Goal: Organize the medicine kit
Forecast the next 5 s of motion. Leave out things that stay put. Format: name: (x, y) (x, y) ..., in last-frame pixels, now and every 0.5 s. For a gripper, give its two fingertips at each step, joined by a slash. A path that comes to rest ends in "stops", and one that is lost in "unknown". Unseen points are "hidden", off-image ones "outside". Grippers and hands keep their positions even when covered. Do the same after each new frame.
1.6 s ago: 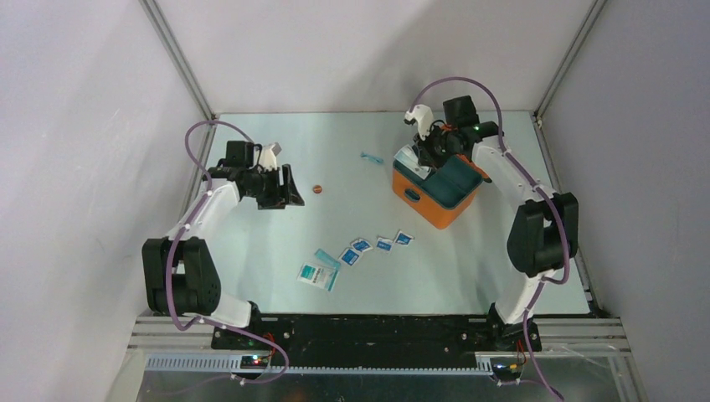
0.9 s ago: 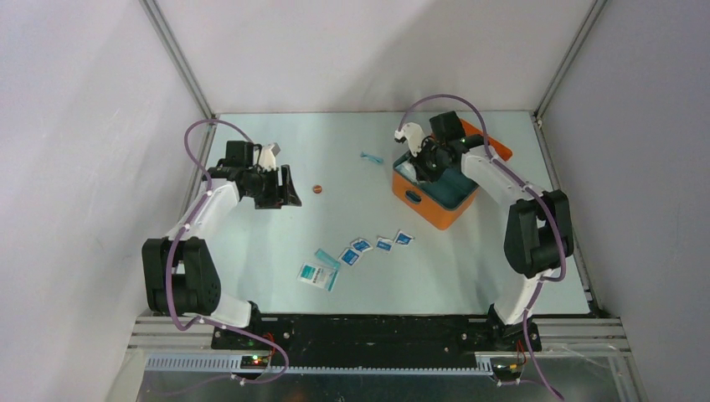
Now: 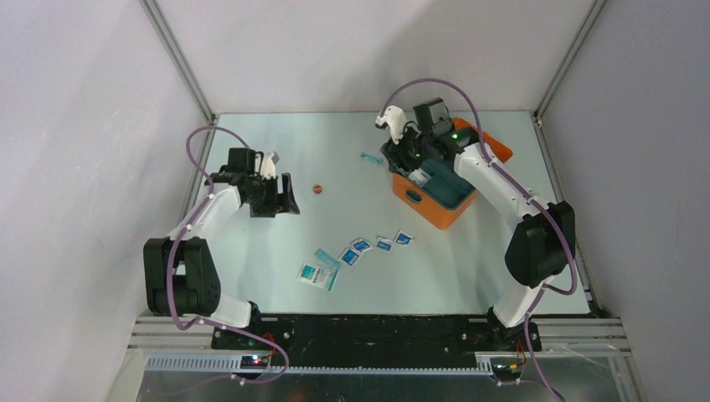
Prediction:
white and teal packet: (317, 276) (317, 276) (317, 276) (317, 276) (317, 275) (319, 262) (357, 212) (405, 171) (418, 165) (416, 167) (413, 169)
robot's left gripper: (276, 215)/(298, 211) (272, 238)/(296, 233) (265, 216)/(290, 205) (256, 229)/(279, 212) (252, 239)/(272, 219) (253, 239)/(273, 220) (255, 235)/(275, 219) (275, 212)/(298, 210) (285, 207)/(308, 209) stops
robot's right gripper: (391, 169)/(400, 156) (350, 218)/(353, 205) (316, 265)/(316, 248) (316, 278)/(316, 259) (313, 273)/(313, 270) (316, 264)/(316, 264) (345, 207)/(345, 207) (411, 157)/(411, 157) (418, 158)/(418, 158) (415, 163)/(415, 163) (410, 162)/(410, 162)

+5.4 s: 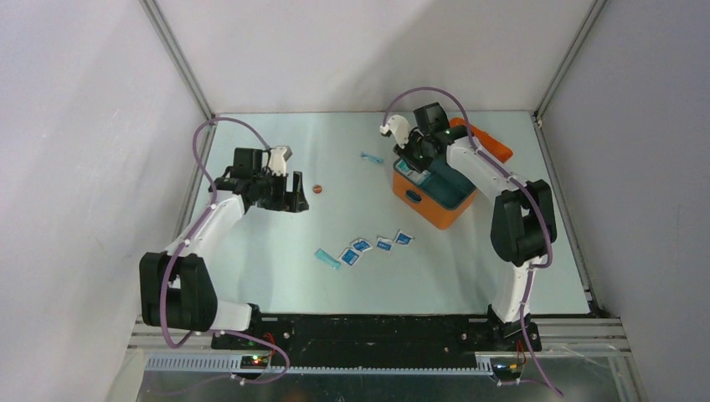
robot's left gripper: (284, 204)/(308, 206) (284, 200)/(307, 203) (285, 189)/(309, 192) (286, 182)/(309, 185) (285, 193)/(308, 195) (285, 194)/(308, 197) (285, 194)/(308, 197) (293, 179)/(316, 180) (346, 159)/(362, 155) (357, 161)/(369, 156) (361, 156)/(369, 151)
robot's right gripper: (410, 167)/(412, 163) (408, 157)/(412, 151) (373, 138)/(380, 127) (362, 157)/(365, 150) (365, 162)/(368, 155) (368, 168)/(369, 163) (368, 167)/(368, 167) (358, 153)/(360, 148) (391, 141)/(399, 133) (404, 161)/(413, 152) (407, 159)/(416, 150)

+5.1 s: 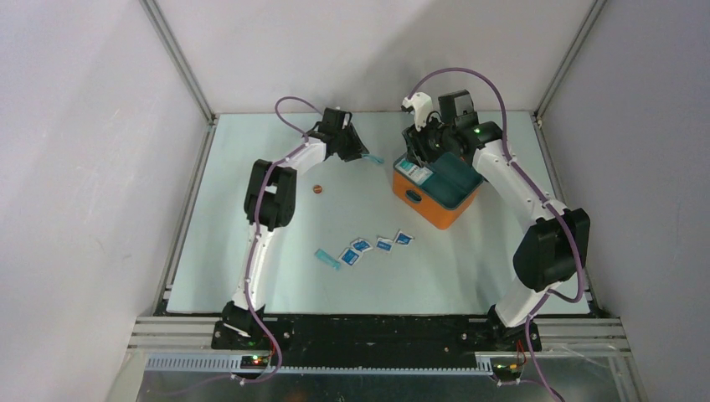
small blue bandage strip: (372, 159) (377, 161) (378, 159) (378, 159) (378, 159) (378, 159) (378, 159) (378, 159) (378, 159) (373, 163) (352, 179)
robot's left gripper: (362, 155)/(368, 152) (368, 157)/(368, 157) (363, 178)/(363, 178) (358, 139)/(374, 134) (369, 156)/(383, 151) (371, 159)/(379, 154) (368, 162)/(373, 161) (373, 154)/(376, 153) (383, 146)/(390, 144) (380, 159)/(386, 156) (354, 183)/(360, 180)

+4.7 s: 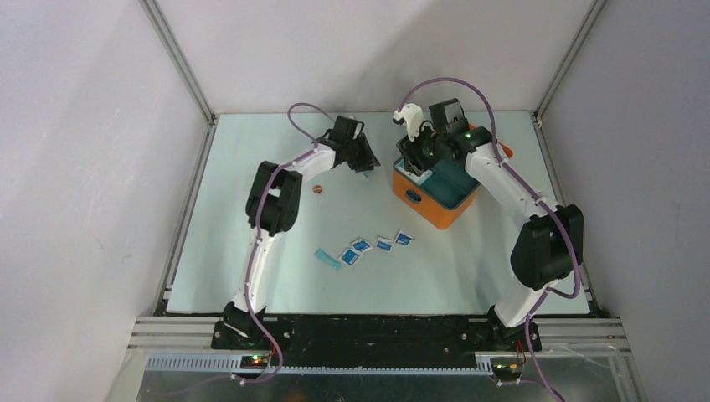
small blue bandage strip: (367, 168) (336, 191) (336, 191) (336, 191) (336, 191) (344, 168) hidden hidden hidden hidden (442, 187)
robot's left gripper: (373, 167)/(378, 164) (342, 183)/(350, 179) (326, 171)/(337, 170) (330, 186)/(340, 187) (337, 192)/(338, 192) (346, 178)/(346, 178) (357, 155)/(357, 155) (359, 165)/(359, 165) (357, 168)/(358, 168) (331, 149)/(343, 147) (324, 159)/(341, 157)
robot's right gripper: (405, 168)/(414, 158) (403, 164)/(412, 153) (403, 158)/(413, 148) (405, 153)/(415, 142) (409, 158)/(419, 148) (406, 155)/(415, 144) (375, 166)/(373, 148) (366, 158)/(360, 143) (363, 159)/(363, 159) (387, 162)/(387, 162) (447, 194)/(447, 194)

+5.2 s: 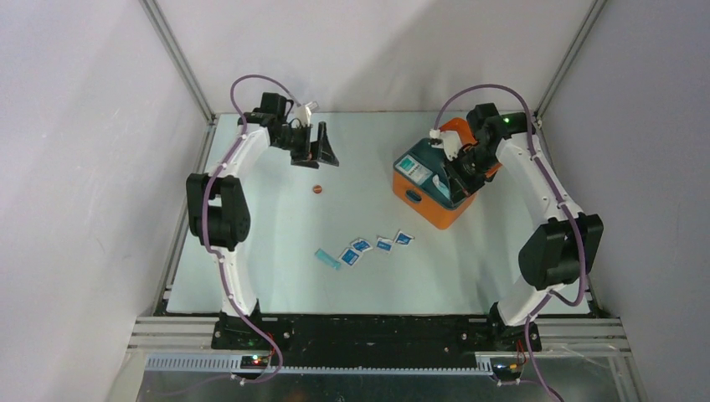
long teal bandage strip: (327, 259) (327, 259) (327, 259) (327, 259) (327, 259) (327, 259) (327, 257) (341, 234) (412, 174) (438, 184) (443, 192)
robot's left gripper: (320, 166)/(338, 164) (318, 171)/(337, 168) (315, 177)/(336, 175) (295, 192)/(318, 190) (264, 197)/(290, 189) (245, 191)/(270, 177) (243, 199)/(267, 184) (242, 200)/(267, 187) (256, 198)/(281, 192) (277, 200)/(302, 201) (274, 180)/(301, 185)
robot's right gripper: (452, 204)/(452, 204) (451, 202)/(451, 202) (443, 202)/(446, 199) (404, 176)/(408, 169) (338, 240)/(341, 230) (329, 268)/(334, 257) (330, 262)/(331, 260) (332, 237)/(332, 237) (433, 172)/(433, 172) (461, 191)/(461, 191) (442, 195)/(444, 192)

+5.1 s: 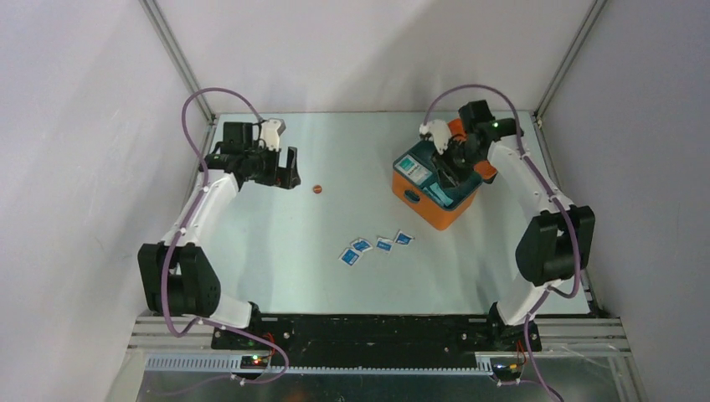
blue and white wipe sachet: (384, 243) (384, 243) (384, 243) (384, 243) (384, 243) (385, 229) (407, 182) (421, 149) (422, 149) (426, 153) (425, 157)
robot's left gripper: (273, 175)/(300, 181) (299, 176)/(323, 184) (297, 176)/(320, 184) (287, 186)/(312, 191) (287, 182)/(311, 186) (287, 181)/(312, 185) (293, 180)/(315, 183) (292, 172)/(315, 174) stops
robot's right gripper: (441, 186)/(445, 181) (401, 191)/(405, 174) (381, 213)/(381, 205) (381, 243)/(379, 236) (385, 242)/(383, 236) (383, 236)/(383, 236) (398, 172)/(398, 172) (430, 138)/(430, 138) (435, 141)/(435, 141) (433, 148)/(436, 149) (408, 161)/(413, 156)

